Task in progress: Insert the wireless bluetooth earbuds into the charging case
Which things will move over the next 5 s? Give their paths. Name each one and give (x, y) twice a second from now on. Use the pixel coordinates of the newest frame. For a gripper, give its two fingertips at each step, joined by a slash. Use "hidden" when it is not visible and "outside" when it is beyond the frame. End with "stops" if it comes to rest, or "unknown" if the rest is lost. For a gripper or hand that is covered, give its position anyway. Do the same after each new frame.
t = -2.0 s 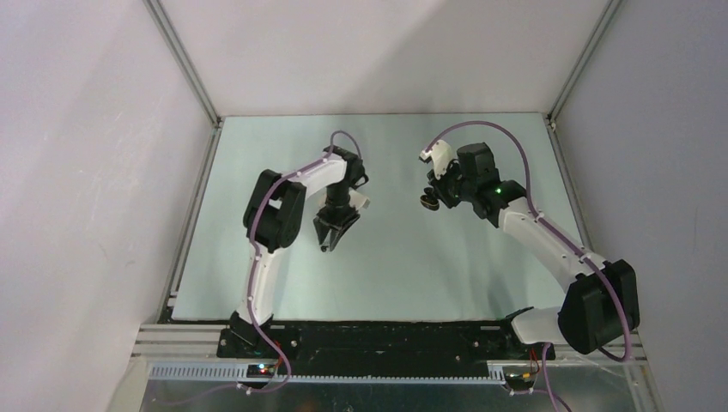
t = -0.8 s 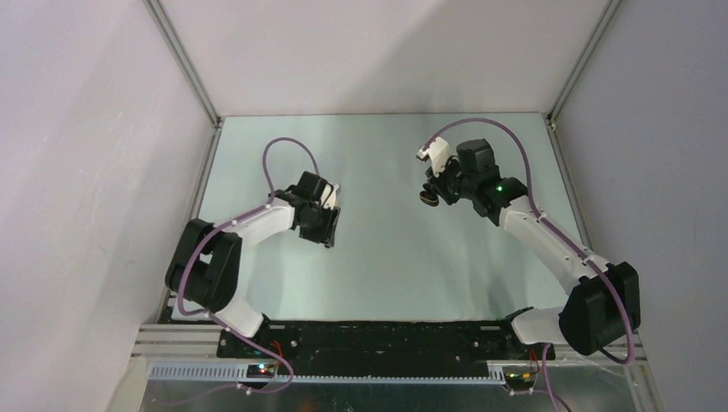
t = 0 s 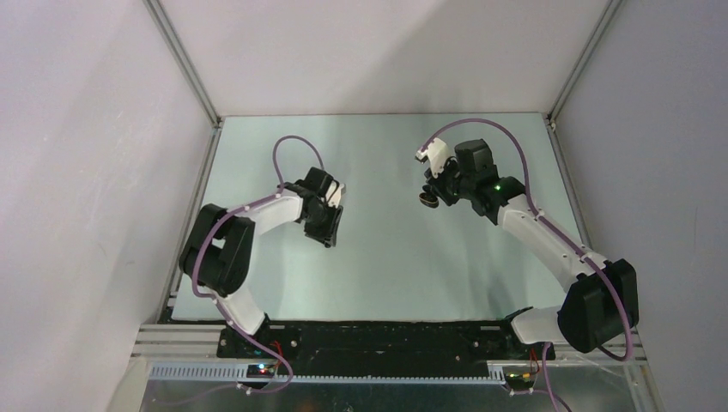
black earbud: (329, 244) (329, 244) (329, 244) (366, 172) (366, 168) (366, 168) (366, 168) (366, 168) (365, 168) (365, 173) (364, 181)
robot's left gripper: (326, 241)/(335, 243) (322, 249)/(329, 250) (329, 246)/(331, 246) (339, 240)/(339, 240) (338, 155)/(344, 157) (361, 164)/(371, 166) (362, 163)/(371, 163) (364, 163)/(372, 164) (363, 164)/(367, 164) (363, 169)/(368, 169) (367, 179)/(367, 179)

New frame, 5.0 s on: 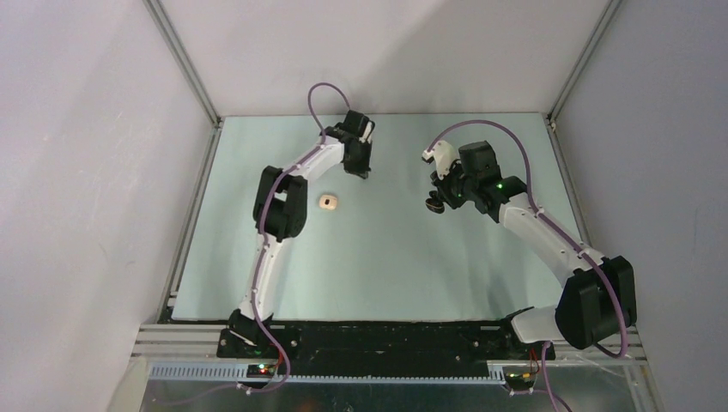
black charging case: (435, 203) (421, 220) (392, 229) (383, 238) (386, 245) (418, 260) (425, 265) (410, 243) (387, 222) (368, 210) (364, 210)
black earbud: (365, 176) (349, 210) (344, 232) (346, 238) (346, 241) (360, 251) (366, 253) stops
robot's left gripper: (367, 176)/(367, 176) (353, 204)/(353, 204) (337, 233)/(337, 233) (349, 239)/(349, 239) (346, 240)/(346, 240) (358, 255)/(358, 255) (370, 238)/(377, 247) (354, 185)/(369, 194) (355, 178)/(367, 187) (354, 192)/(361, 203) (355, 199)/(358, 205)
robot's right gripper: (440, 194)/(442, 193) (427, 210)/(428, 208) (388, 226)/(388, 224) (372, 223)/(372, 222) (383, 236)/(383, 235) (421, 248)/(422, 247) (427, 256)/(427, 255) (420, 235)/(421, 234) (390, 214)/(390, 212) (368, 199)/(367, 197) (363, 199)/(363, 197)

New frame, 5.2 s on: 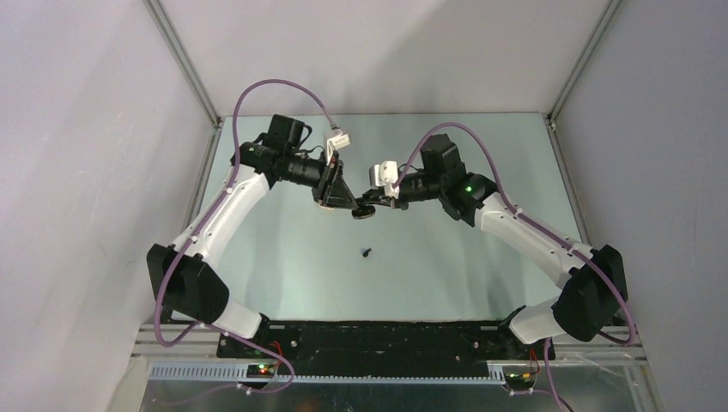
black charging case: (363, 209) (360, 209) (361, 209) (360, 210) (344, 213) (324, 216) (317, 219) stops
robot's left gripper: (356, 200)/(358, 206) (359, 201)/(361, 207) (359, 201)/(361, 203) (358, 202)/(359, 203) (342, 205)/(344, 206) (320, 209)/(322, 209) (312, 214)/(314, 213) stops
robot's right gripper: (362, 200)/(362, 198) (359, 199)/(359, 197) (359, 199)/(359, 197) (365, 205)/(363, 187) (389, 197)/(388, 185) (379, 241)/(374, 233) (375, 248)/(368, 240) (377, 258)/(371, 252) (373, 267)/(368, 262) (371, 254)/(367, 248) (360, 254)/(355, 247)

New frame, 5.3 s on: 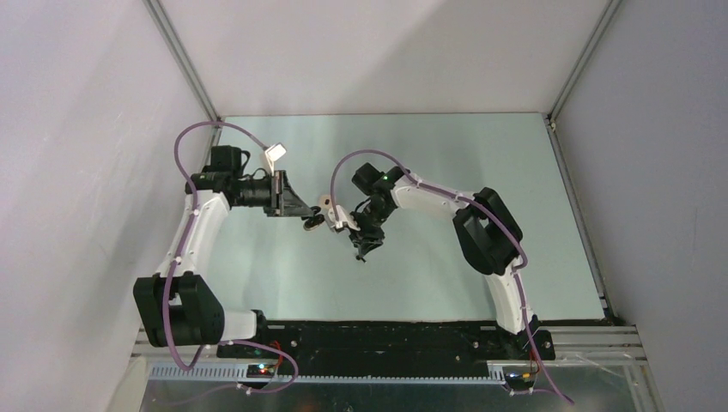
black charging case: (313, 220) (305, 224) (302, 232) (302, 232) (303, 232) (303, 231) (314, 222) (343, 202) (362, 193) stops
robot's left gripper: (311, 213)/(313, 213) (302, 216)/(304, 216) (298, 224)/(300, 224) (299, 224)/(301, 223) (299, 224)/(301, 224) (300, 224)/(301, 223) (305, 221)/(306, 220) (347, 185)/(348, 185) (363, 185)/(364, 184) stops
robot's right gripper: (360, 256)/(355, 248) (357, 257)/(353, 248) (356, 260)/(353, 251) (357, 259)/(354, 251) (357, 259)/(355, 252) (357, 260)/(355, 254) (354, 251)/(354, 247) (365, 175)/(365, 170) (349, 192)/(349, 187) (349, 185)/(350, 180) (349, 186)/(350, 181)

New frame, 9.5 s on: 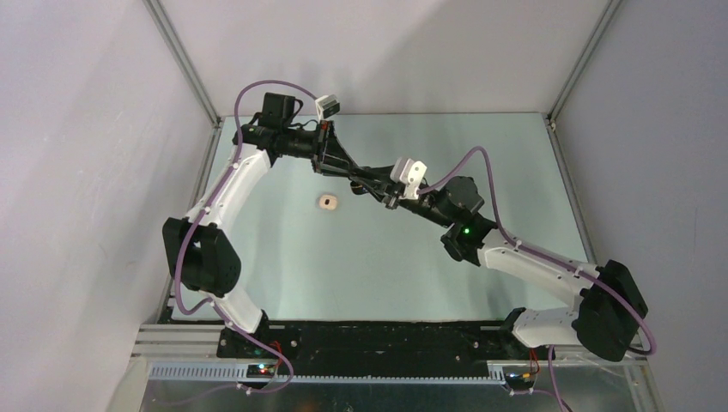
robot's right gripper: (352, 173)/(354, 168) (353, 176)/(355, 171) (351, 179)/(353, 175) (350, 180)/(352, 176) (349, 186)/(356, 172) (352, 184)/(359, 169) (355, 182)/(362, 168) (357, 189)/(369, 166) (351, 190)/(371, 155) stops

